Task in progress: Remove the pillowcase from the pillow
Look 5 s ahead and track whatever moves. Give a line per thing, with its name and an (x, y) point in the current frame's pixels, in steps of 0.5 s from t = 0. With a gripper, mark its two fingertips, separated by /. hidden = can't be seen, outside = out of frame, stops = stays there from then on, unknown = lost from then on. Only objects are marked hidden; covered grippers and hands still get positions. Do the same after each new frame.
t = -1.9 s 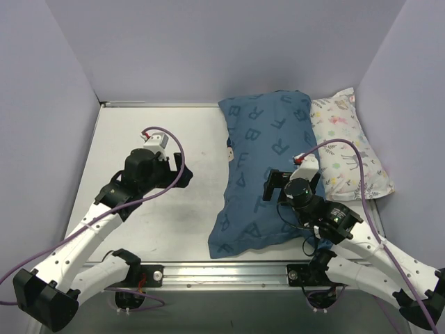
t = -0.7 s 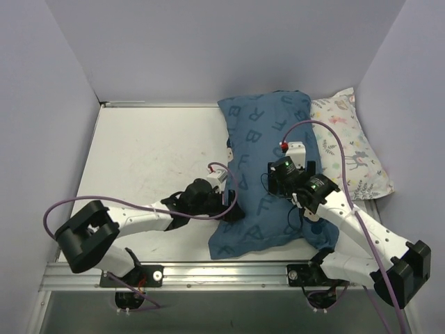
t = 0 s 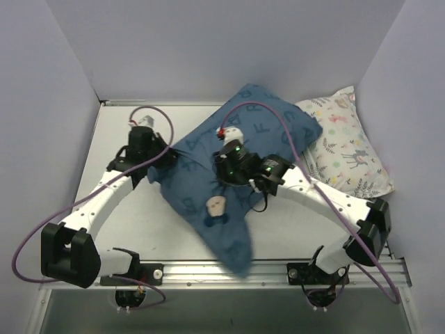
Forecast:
blue lettered pillowcase: (228, 164) (206, 159) (204, 157) (199, 157) (193, 154) (190, 153) (187, 154) (186, 154) (186, 153) (186, 157) (188, 157)
robot's left gripper: (179, 157)/(179, 157) (143, 130)/(162, 119) (178, 136)/(200, 132) (161, 149)/(165, 147) (173, 136)/(195, 133) (233, 133)/(258, 142) (246, 137)/(267, 149) (244, 140)/(261, 151) (221, 132)/(221, 132) (200, 148)/(200, 148) (206, 145)/(206, 145)
robot's right gripper: (217, 179)/(224, 177) (228, 157)/(252, 155) (269, 137)/(287, 142) (230, 179)/(232, 178) (237, 170)/(257, 170) (259, 173)/(271, 180) (257, 177)/(257, 177) (257, 175)/(258, 175) (261, 175)/(261, 176) (267, 178)/(270, 181) (238, 146)/(258, 150)

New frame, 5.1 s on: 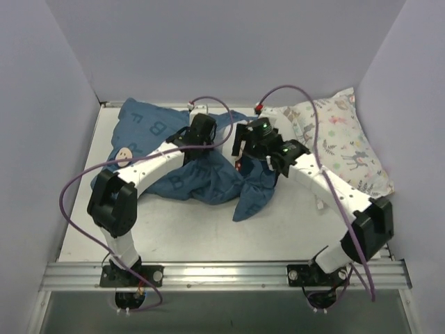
blue lettered pillowcase: (188, 157) (197, 157) (200, 152) (189, 149) (178, 145) (177, 145) (175, 144) (166, 138) (162, 134) (163, 136) (164, 138)
plain white pillow: (197, 154) (207, 154) (209, 151) (198, 147) (185, 141) (184, 141) (180, 140) (170, 134) (166, 132) (167, 133) (169, 135)
robot's left gripper: (206, 145)/(206, 145) (214, 145)/(214, 145) (214, 144)/(214, 144) (210, 138)/(213, 138) (211, 128)/(232, 134) (232, 137)/(255, 148) (234, 151)/(234, 151) (226, 129)/(226, 129) (213, 116)/(213, 116) (217, 122)/(217, 122) (219, 126)/(219, 126)
robot's right gripper: (235, 148)/(254, 150) (282, 172)/(282, 172) (273, 183)/(277, 186) (256, 171)/(257, 173) (245, 155)/(246, 156) (243, 156)/(244, 158) (243, 161)/(244, 162) (234, 175)/(235, 175) (236, 195)/(239, 195) (221, 151)/(233, 154) (227, 162)/(229, 162)

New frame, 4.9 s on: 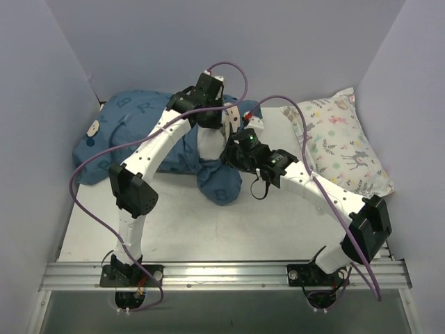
blue lettered pillowcase: (163, 137) (165, 140) (167, 141) (165, 141) (160, 147) (159, 148) (159, 147) (173, 154) (174, 158) (176, 159) (182, 161)
plain white pillow: (168, 134) (171, 137) (171, 138) (170, 138) (171, 149) (172, 152) (172, 152) (188, 158) (191, 161) (192, 161) (198, 164)
robot's left gripper: (219, 126)/(219, 126) (222, 129)/(222, 129) (222, 128)/(222, 128) (218, 131)/(218, 131) (211, 184)/(211, 184) (219, 180)/(219, 180) (222, 179)/(222, 179) (215, 183)/(215, 183) (210, 185)/(210, 185) (222, 182)/(222, 182) (252, 170)/(257, 170)
robot's right gripper: (221, 157)/(228, 158) (238, 175)/(238, 175) (236, 177)/(236, 177) (232, 172)/(232, 172) (233, 174)/(235, 175) (254, 160)/(266, 165) (233, 162)/(244, 161) (274, 151)/(274, 151) (255, 150)/(259, 152) (271, 125)/(283, 136) (256, 172)/(272, 179)

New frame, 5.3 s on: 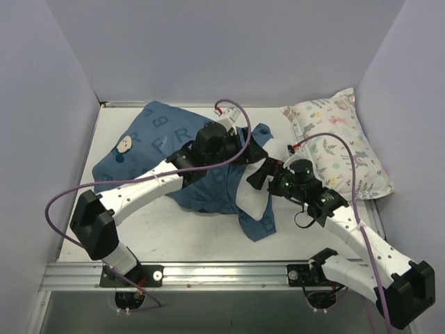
blue lettered pillowcase: (186, 164) (186, 163) (186, 161) (189, 171) (185, 169) (190, 166) (184, 161) (168, 161) (150, 167) (142, 165) (143, 158)
plain white pillow: (202, 166) (201, 165) (197, 162) (226, 161) (225, 157) (229, 153) (227, 151) (219, 155) (203, 166) (189, 168) (192, 165)
robot's left gripper: (253, 155)/(268, 153) (217, 142)/(236, 140) (225, 153)/(225, 153) (187, 134)/(187, 134) (176, 140)/(193, 136) (182, 184)/(205, 181) (170, 161)/(170, 161) (134, 147)/(134, 147) (133, 126)/(133, 126) (160, 135)/(160, 135) (166, 130)/(166, 130)
robot's right gripper: (247, 179)/(266, 184) (245, 184)/(264, 189) (244, 181)/(245, 182) (270, 173)/(272, 174) (274, 166)/(276, 167) (272, 153)/(274, 153) (281, 142)/(284, 143) (283, 141)/(285, 142) (255, 179)/(257, 179) (240, 169)/(260, 169) (230, 201)/(250, 181)

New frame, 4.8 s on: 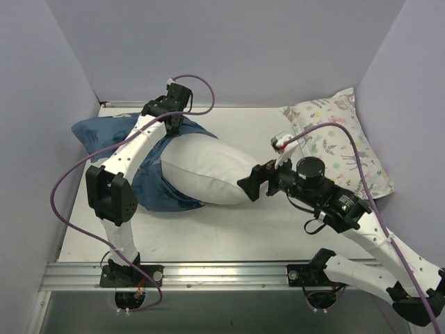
blue lettered pillowcase: (142, 159) (145, 157) (145, 148) (165, 115) (173, 107) (174, 107) (176, 125) (168, 126) (163, 162) (163, 161) (162, 155)
plain white pillow: (191, 166) (195, 163) (199, 142) (208, 132) (215, 138) (219, 139) (230, 143) (232, 145) (235, 155) (233, 160) (231, 164)
robot's left gripper: (164, 130)/(164, 130) (167, 128)/(167, 128) (163, 105)/(186, 109) (140, 106)/(170, 105) (163, 147)/(187, 144) (184, 146)/(184, 146) (196, 147)/(196, 147) (171, 134)/(171, 134) (145, 135)/(146, 134) (120, 153)/(145, 144) (130, 189)/(153, 179)
robot's right gripper: (237, 181)/(257, 168) (233, 185)/(244, 176) (238, 134)/(239, 135) (249, 123)/(249, 125) (258, 138)/(259, 139) (250, 147)/(272, 154) (226, 182)/(250, 178) (246, 173)/(246, 173) (276, 162)/(277, 163) (273, 172)/(273, 172) (226, 175)/(250, 165)

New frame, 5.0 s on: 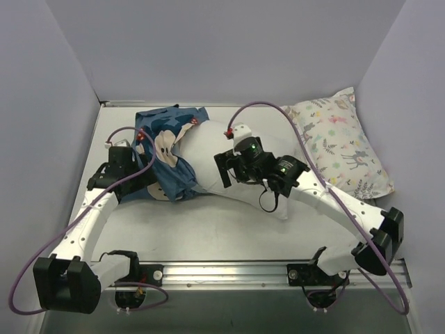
blue lettered pillowcase: (162, 155) (162, 152) (169, 145) (168, 150) (161, 161) (157, 164) (152, 164) (151, 160) (153, 161) (145, 159) (141, 154)
plain white pillow: (231, 164) (229, 161) (238, 164) (242, 166) (246, 167) (241, 169) (235, 168) (223, 169) (230, 165) (214, 170) (201, 177)
robot's left gripper: (132, 189)/(155, 179) (151, 191)/(169, 179) (154, 166)/(154, 166) (113, 165)/(113, 165) (98, 170)/(98, 170) (133, 139)/(155, 132) (158, 154)/(166, 154) (126, 150)/(126, 150) (139, 162)/(139, 162) (126, 165)/(126, 165) (119, 167)/(119, 167)
robot's right gripper: (222, 175)/(246, 164) (218, 169)/(218, 168) (227, 158)/(228, 157) (237, 155)/(238, 154) (261, 150)/(262, 150) (248, 156)/(249, 156) (244, 156)/(245, 156) (239, 155)/(240, 155) (252, 150)/(253, 150) (269, 133)/(269, 133) (211, 161)/(233, 148)

